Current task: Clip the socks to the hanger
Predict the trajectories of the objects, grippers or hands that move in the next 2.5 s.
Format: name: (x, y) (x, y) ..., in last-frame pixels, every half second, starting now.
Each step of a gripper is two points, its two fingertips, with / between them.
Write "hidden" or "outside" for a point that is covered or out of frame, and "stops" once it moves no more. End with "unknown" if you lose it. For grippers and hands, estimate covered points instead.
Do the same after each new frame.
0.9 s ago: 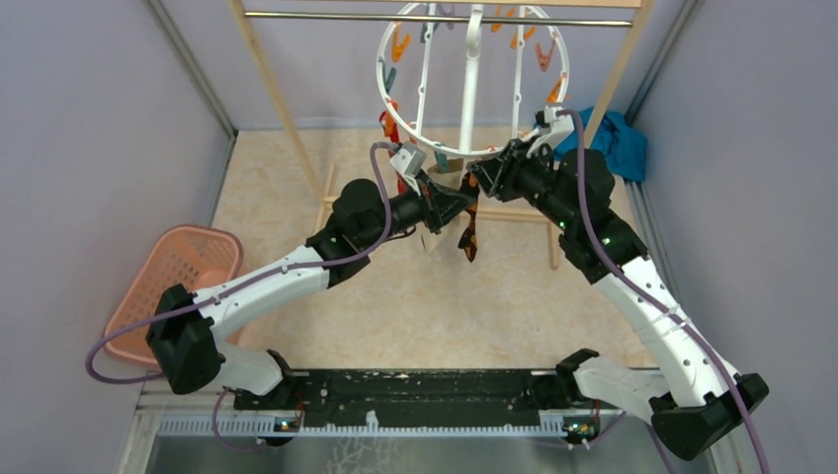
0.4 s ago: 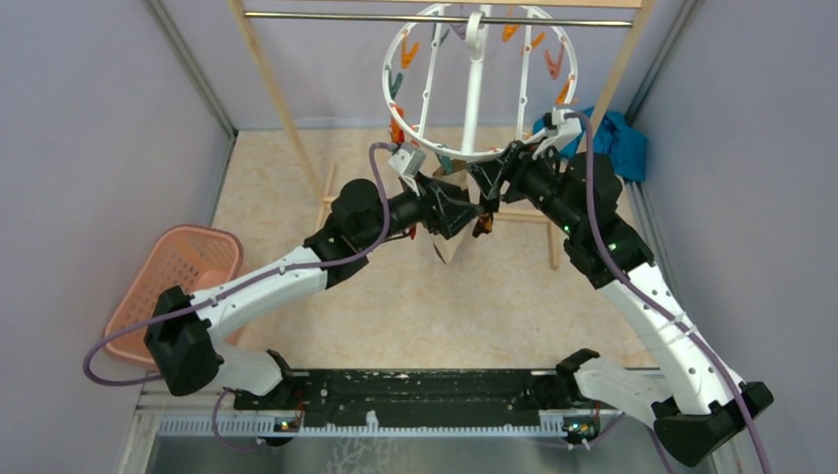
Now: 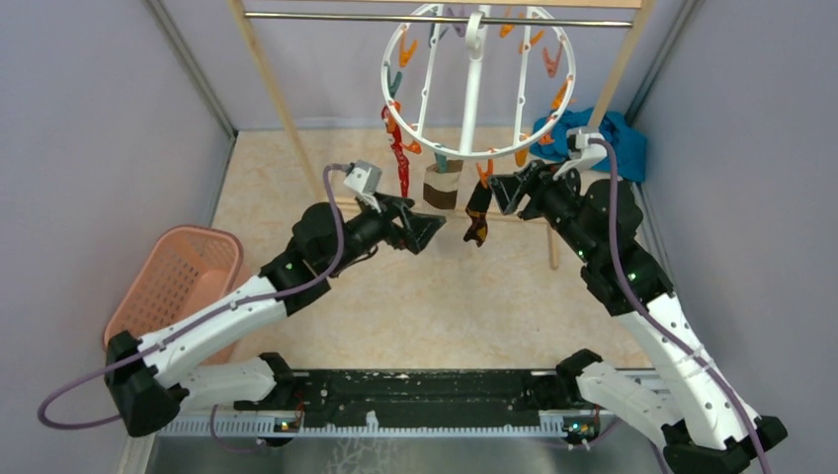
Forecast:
dark patterned sock: (478, 213) (476, 212) (472, 214) (468, 211) (464, 214) (460, 216)
red sock: (399, 161) (403, 182) (401, 168) (404, 172) (404, 169) (403, 165)
pink plastic basket: (174, 296) (174, 296) (176, 300) (183, 301) (196, 283) (208, 265)
left gripper: (446, 219)/(437, 228) (287, 215)/(314, 236) (229, 200)/(254, 214) (220, 184)/(233, 197) (232, 178)/(238, 200) (244, 173)/(243, 204)
right gripper: (491, 179)/(504, 211) (486, 216)/(502, 243) (476, 222)/(493, 249) (475, 225)/(492, 252) (473, 229)/(491, 255) (472, 234)/(490, 259)

